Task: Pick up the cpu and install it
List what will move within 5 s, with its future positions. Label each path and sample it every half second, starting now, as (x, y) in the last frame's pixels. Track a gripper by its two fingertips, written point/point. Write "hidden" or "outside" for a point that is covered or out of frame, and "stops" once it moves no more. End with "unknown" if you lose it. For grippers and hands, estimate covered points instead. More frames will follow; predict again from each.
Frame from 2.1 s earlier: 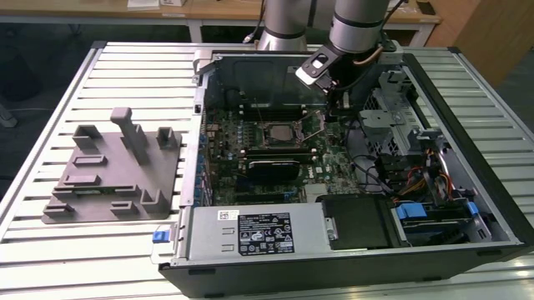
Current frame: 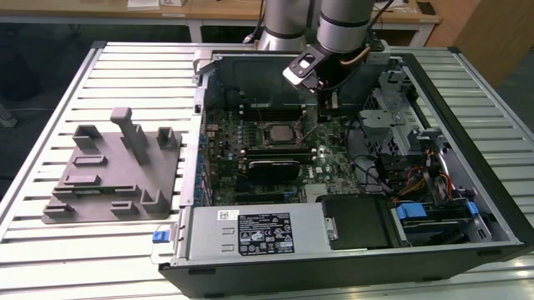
metal CPU socket retention bracket: (308, 124) (305, 123) (302, 123) (299, 122) (296, 122) (293, 125) (289, 128) (286, 130) (283, 133) stops
gripper: (320, 124)/(320, 124) (316, 124)/(316, 124) (312, 124)/(312, 124) (308, 124)/(308, 124) (304, 125)/(304, 124) (301, 125)/(301, 124) (300, 125)/(300, 124) (297, 125)/(297, 125) (296, 125)/(296, 125) (292, 127)/(292, 126) (289, 129)/(289, 128)

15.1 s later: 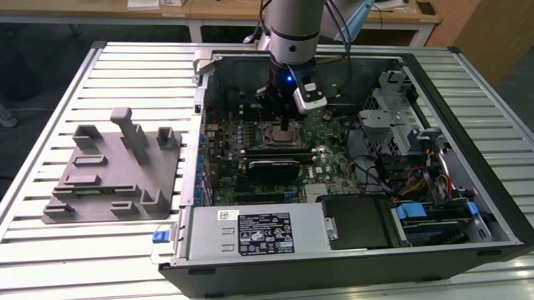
gripper: (284, 131)/(284, 131) (284, 131)/(283, 131) (282, 131)/(281, 131) (277, 132)/(277, 132) (275, 133)/(274, 133) (271, 134)/(271, 134) stops

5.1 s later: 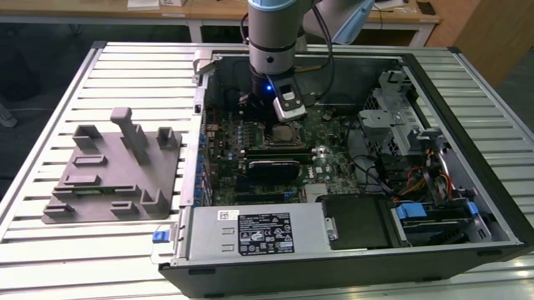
gripper: (268, 136)/(268, 136) (269, 136)/(268, 136) (270, 136)/(269, 136) (270, 136)/(270, 136) (270, 135)/(270, 135) (271, 134)/(270, 134) (271, 133)/(270, 133) (271, 133)/(270, 133) (271, 130)/(270, 130) (272, 130)/(271, 130) (280, 130)/(279, 130)

